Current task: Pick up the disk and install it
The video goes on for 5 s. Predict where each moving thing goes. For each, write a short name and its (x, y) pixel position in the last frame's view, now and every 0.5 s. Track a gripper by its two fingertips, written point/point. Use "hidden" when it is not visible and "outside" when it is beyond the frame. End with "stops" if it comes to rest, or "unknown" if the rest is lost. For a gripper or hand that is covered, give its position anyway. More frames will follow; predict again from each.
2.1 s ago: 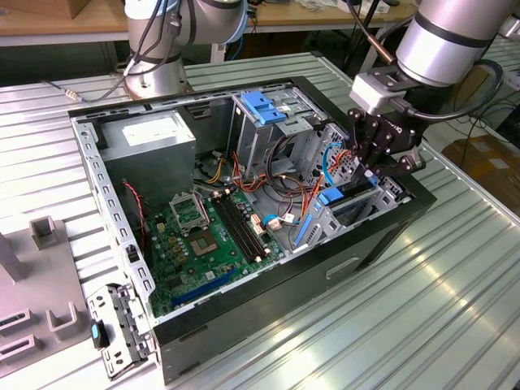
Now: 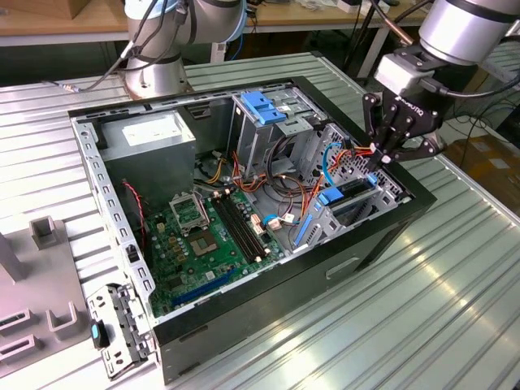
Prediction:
black power cable connector: (370, 167) (372, 166) (373, 162) (373, 158) (375, 156) (377, 154) (379, 153) (379, 152) stops
gripper: (374, 165)/(375, 165) (376, 164)/(376, 164) (375, 157)/(375, 158) (374, 155)/(375, 155) (374, 154)/(375, 155) (375, 154)/(375, 154) (379, 147)/(380, 148) stops

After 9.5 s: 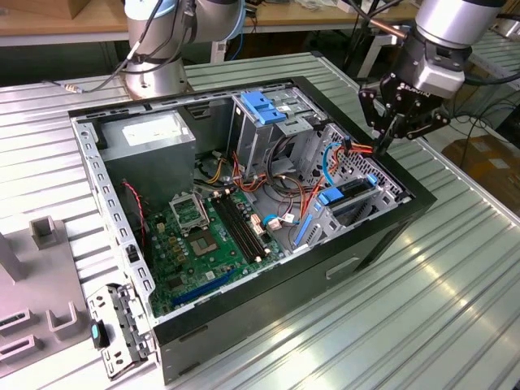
black power cable connector: (377, 153) (376, 154) (375, 155) (374, 156) (373, 157) (370, 158) (368, 159) (366, 160) (366, 160) (360, 164) (357, 166)
gripper: (376, 147)/(380, 148) (376, 147)/(380, 148) (374, 148)/(378, 150) (374, 149)/(378, 150) (374, 149)/(378, 151) (374, 150)/(377, 152) (369, 152)/(372, 154) (368, 153)/(372, 156) (368, 154)/(371, 156) (363, 156)/(366, 159) (361, 158)/(364, 161)

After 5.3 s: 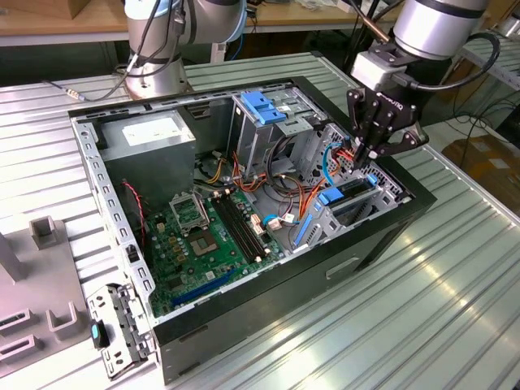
black power cable connector: (357, 167) (357, 173) (357, 175) (357, 176) (357, 180) stops
gripper: (361, 159)/(364, 162) (362, 165)/(365, 167) (361, 167)/(364, 170) (360, 168)/(363, 171) (361, 171)/(364, 174) (361, 172)/(363, 175) stops

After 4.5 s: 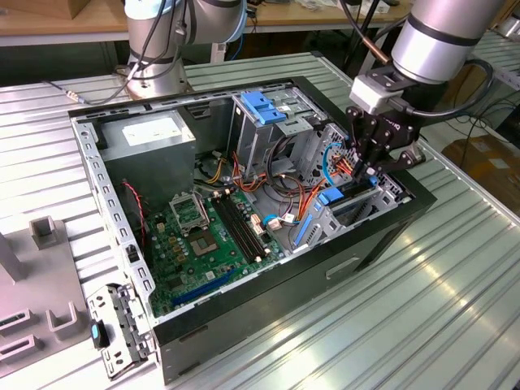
gripper: (359, 174)/(362, 177) (358, 175)/(361, 178) (358, 176)/(360, 178) (357, 173)/(363, 178) (359, 170)/(365, 176) (362, 172)/(362, 173) (362, 172)/(362, 173) (362, 172)/(362, 173) (362, 172)/(362, 172) (365, 167)/(365, 167) (362, 167)/(362, 167)

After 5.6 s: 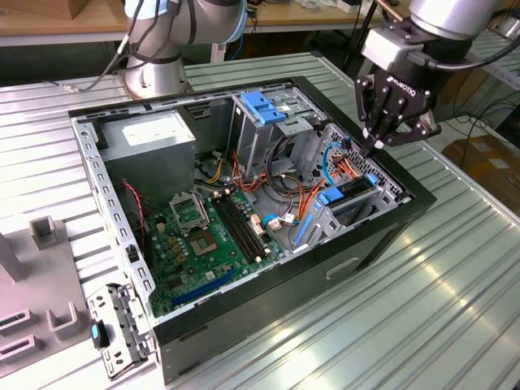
gripper: (368, 153)/(368, 153) (366, 147)/(366, 147) (361, 142)/(361, 143) (358, 140)/(359, 140) (357, 138)/(357, 139) (352, 137)/(352, 137) (349, 134)/(349, 134) (345, 135)/(345, 135) (346, 136)/(346, 137) (349, 140)/(349, 140) (347, 139)/(354, 144)

